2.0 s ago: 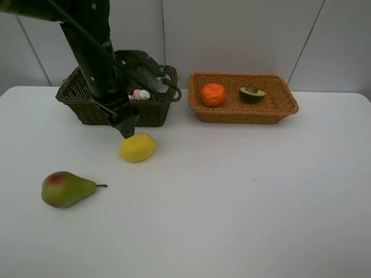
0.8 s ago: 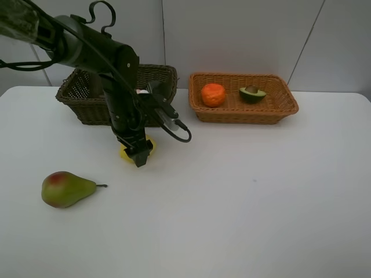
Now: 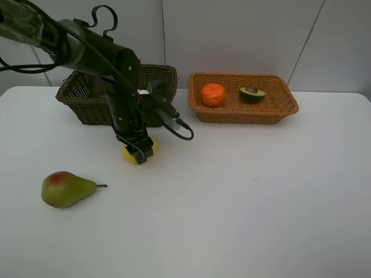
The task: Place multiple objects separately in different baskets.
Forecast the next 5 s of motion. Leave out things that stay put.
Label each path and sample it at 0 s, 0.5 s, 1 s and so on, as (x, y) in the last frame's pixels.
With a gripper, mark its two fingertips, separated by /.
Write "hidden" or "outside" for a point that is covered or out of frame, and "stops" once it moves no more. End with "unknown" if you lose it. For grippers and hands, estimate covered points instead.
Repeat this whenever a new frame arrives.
yellow lemon: (140, 149) (140, 150) (140, 147) (151, 124) (198, 87) (229, 62) (237, 70) (238, 78) (238, 79) (235, 91) (244, 99)
black robot gripper: (142, 163)/(137, 141) (142, 163)/(137, 141) (143, 161)/(137, 139) (155, 137)/(148, 115) (203, 101)/(194, 79) (237, 81)/(224, 57) (245, 92)/(232, 65) (245, 103)/(233, 73) (246, 105)/(233, 74) (246, 105)/(234, 77) (245, 106)/(234, 78)

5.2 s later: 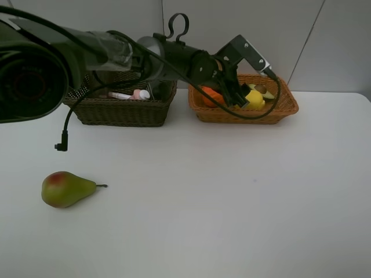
black robot gripper: (245, 106)/(234, 78) (239, 100)/(228, 76) (233, 93)/(223, 75) (200, 98)/(190, 80) (150, 117)/(139, 98) (102, 155)/(93, 135) (47, 190)/(44, 169) (43, 197)/(44, 173) (49, 203)/(53, 177) (56, 206)/(58, 177) (62, 205)/(63, 176)

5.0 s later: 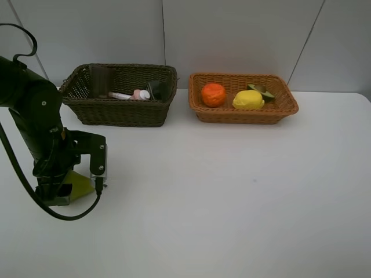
green and red pear: (68, 186) (68, 188) (67, 186) (67, 187) (67, 186) (73, 175) (103, 154) (169, 111) (213, 82) (226, 67) (225, 62)
black robot gripper: (63, 204)/(63, 175) (58, 208)/(60, 178) (57, 205)/(60, 175) (57, 207)/(60, 177) (58, 206)/(60, 175) (66, 197)/(66, 166) (103, 177)/(95, 147) (174, 134)/(161, 106) (218, 104)/(206, 78) (233, 87)/(219, 63) (232, 83)/(218, 58)

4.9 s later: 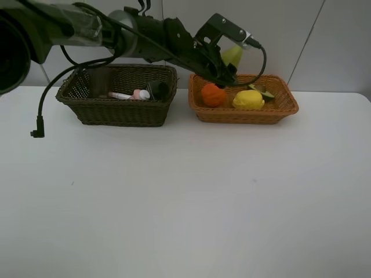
green and red pear: (225, 63) (224, 59) (223, 63) (221, 70) (215, 81) (209, 92) (207, 96) stops
black robot gripper: (232, 83)/(218, 58) (232, 82)/(217, 56) (232, 85)/(217, 60) (233, 89)/(218, 64) (233, 95)/(218, 72) (234, 100)/(219, 79) (224, 96)/(211, 77) (207, 86)/(197, 70) (182, 82)/(174, 69) (121, 112)/(111, 97) (44, 158)/(31, 141)

